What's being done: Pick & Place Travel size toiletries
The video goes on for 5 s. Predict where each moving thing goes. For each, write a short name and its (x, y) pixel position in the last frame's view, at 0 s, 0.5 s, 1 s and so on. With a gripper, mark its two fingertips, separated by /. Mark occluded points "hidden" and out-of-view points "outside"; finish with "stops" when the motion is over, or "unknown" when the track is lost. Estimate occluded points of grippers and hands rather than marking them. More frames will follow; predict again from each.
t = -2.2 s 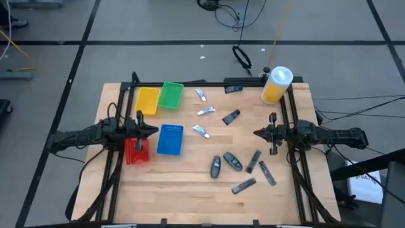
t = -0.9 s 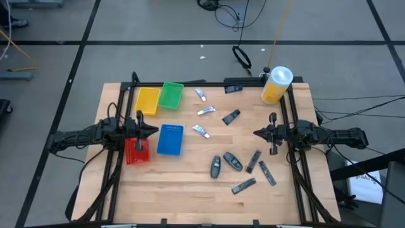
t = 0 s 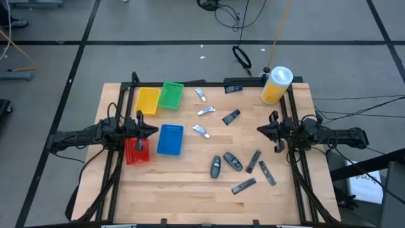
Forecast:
dark gray oval bottle: (233, 161) (233, 161) (233, 161) (233, 161) (233, 161) (232, 161) (226, 155) (215, 144) (213, 143) (212, 142) (208, 143)
robot's left gripper: (159, 129)/(159, 130) (159, 129)/(159, 130) (159, 129)/(159, 130) (159, 129)/(159, 130) (159, 129)/(159, 130) (157, 124)/(157, 125) (160, 126)/(160, 127) (182, 129)/(183, 136) (209, 130)/(210, 148) (214, 138)/(215, 150) (214, 140)/(215, 148)
robot's right gripper: (256, 131)/(256, 131) (242, 140)/(242, 140) (227, 154)/(228, 147) (229, 163)/(232, 153) (227, 165)/(229, 155) (232, 167)/(234, 157) (222, 161)/(223, 154) (212, 144)/(213, 136) (211, 145)/(212, 136) (211, 147)/(212, 138) (212, 150)/(213, 139)

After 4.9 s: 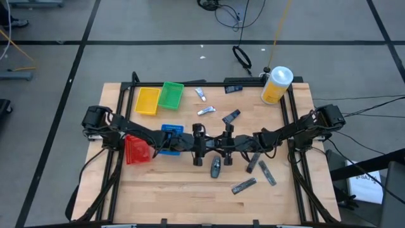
dark gray oval bottle: (212, 143) (192, 143) (167, 142) (169, 140) stops
robot's left gripper: (215, 139)/(215, 148) (194, 136)/(195, 145) (163, 136)/(168, 143) (165, 131)/(171, 136) (168, 133)/(176, 142) (188, 129)/(194, 141) (185, 121)/(192, 132) (186, 118)/(192, 129) (185, 120)/(191, 131) (184, 120)/(190, 131) (187, 122)/(191, 134)
robot's right gripper: (212, 149)/(213, 140) (215, 146)/(218, 132) (215, 145)/(218, 132) (215, 146)/(217, 133) (215, 146)/(217, 133) (212, 149)/(214, 136) (200, 141)/(203, 132) (203, 136)/(204, 133) (197, 136)/(200, 128) (200, 133)/(201, 131) (206, 135)/(206, 132)

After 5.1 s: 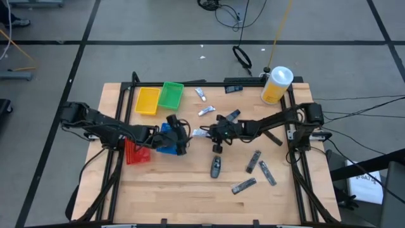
small white toothpaste tube: (201, 133) (202, 134) (202, 135) (201, 135) (202, 137) (200, 134) (188, 119) (174, 99) hidden hidden (175, 101)
robot's left gripper: (190, 125)/(193, 137) (199, 130)/(201, 141) (201, 133)/(202, 137) (200, 135)/(200, 138) (202, 132)/(202, 142) (200, 134)/(200, 135) (194, 130)/(194, 130) (173, 101)/(173, 101) (174, 97)/(176, 98) (174, 94)/(178, 96) (173, 102)/(173, 102)
robot's right gripper: (206, 136)/(206, 134) (205, 138)/(205, 135) (205, 138)/(206, 135) (206, 139)/(206, 136) (205, 140)/(205, 137) (205, 139)/(205, 137) (211, 141)/(212, 133) (211, 136)/(213, 127) stops

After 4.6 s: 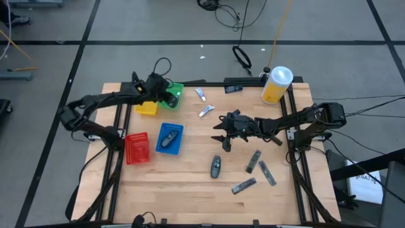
dark navy squeeze tube: (231, 117) (231, 117) (231, 117) (231, 117) (231, 117) (226, 128) (221, 139) (218, 146) (216, 151) (210, 154) (193, 153)
robot's left gripper: (171, 94)/(174, 96) (175, 104)/(175, 104) (175, 101)/(176, 101) (193, 124)/(194, 125) (202, 150)/(203, 151) (205, 155)/(206, 156) (205, 155)/(205, 159) (207, 153)/(205, 163) (212, 150)/(210, 157) (213, 155)/(212, 156) (200, 156)/(200, 156)
robot's right gripper: (211, 136)/(213, 128) (211, 138)/(212, 130) (211, 139)/(212, 131) (223, 129)/(226, 122) (227, 123)/(228, 111) (231, 126)/(231, 116) (226, 139)/(226, 135) (212, 151)/(211, 148) (212, 154)/(210, 151) (213, 157)/(211, 153) (215, 162)/(210, 151)

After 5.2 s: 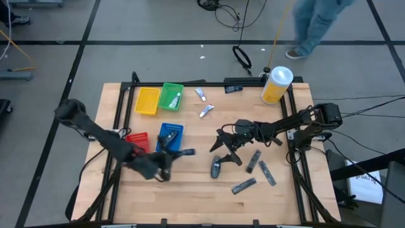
dark navy squeeze tube: (185, 153) (139, 149) (137, 150) (135, 151) stops
robot's left gripper: (182, 153)/(182, 154) (132, 145)/(133, 145) (133, 145)/(134, 146) (129, 146)/(136, 150) (137, 148)/(145, 156) (164, 146)/(169, 158) (180, 143)/(184, 155) (192, 128)/(195, 138) (198, 125)/(201, 134) stops
robot's right gripper: (215, 162)/(210, 151) (215, 162)/(210, 151) (215, 162)/(210, 151) (216, 163)/(210, 153) (215, 163)/(210, 153) (215, 161)/(212, 150) (228, 152)/(229, 140) (235, 150)/(237, 140) (234, 151)/(236, 141) (224, 159)/(225, 148) (220, 156)/(222, 145)

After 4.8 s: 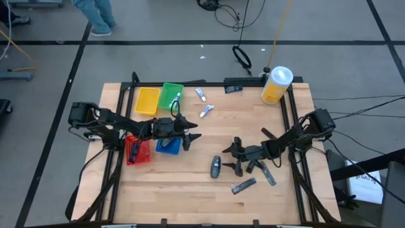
robot's right gripper: (221, 163)/(221, 152) (221, 145)/(224, 134) (251, 154)/(252, 142) (263, 135)/(270, 131) (240, 144)/(242, 140) (241, 150)/(242, 142) (238, 148)/(238, 142) (235, 146)/(236, 142) (229, 144)/(230, 140) (227, 143)/(227, 141) (226, 139)/(226, 138)

